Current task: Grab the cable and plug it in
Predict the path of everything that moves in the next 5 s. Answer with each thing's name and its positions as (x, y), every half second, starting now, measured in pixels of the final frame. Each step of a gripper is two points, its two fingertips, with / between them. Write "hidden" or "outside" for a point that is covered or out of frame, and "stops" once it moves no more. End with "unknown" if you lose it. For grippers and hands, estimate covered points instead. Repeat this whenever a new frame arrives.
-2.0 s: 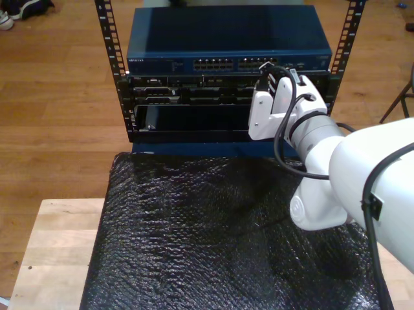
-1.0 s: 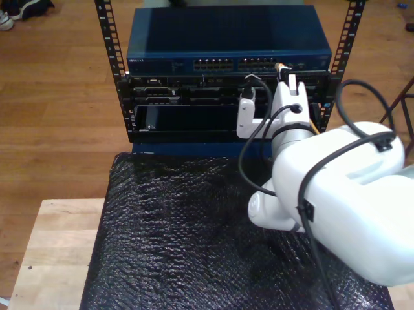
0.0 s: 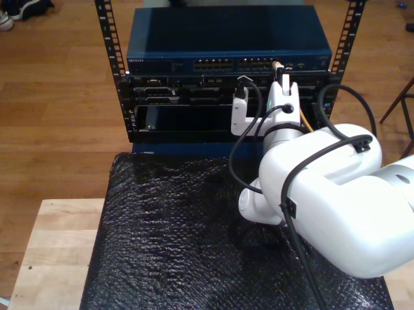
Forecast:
robot's right gripper: (281, 75)/(282, 71) (281, 74)/(282, 71) (281, 73)/(281, 70) (280, 73)/(281, 70) (280, 73)/(281, 69) (280, 72)/(281, 68) (279, 73)/(280, 70) (279, 72)/(279, 69) (279, 68)/(279, 64) (280, 69)/(281, 65) (286, 70)/(289, 60)

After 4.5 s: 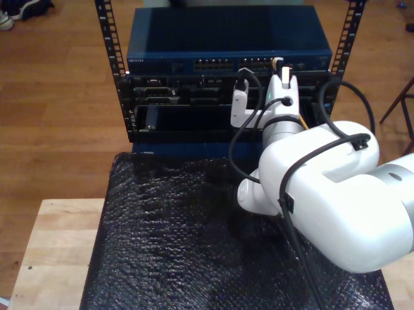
robot's right gripper: (280, 69)/(281, 65) (286, 70)/(289, 60) (305, 112)/(307, 94) (334, 153)/(338, 125) (400, 171)/(401, 133) outside outside outside outside outside outside

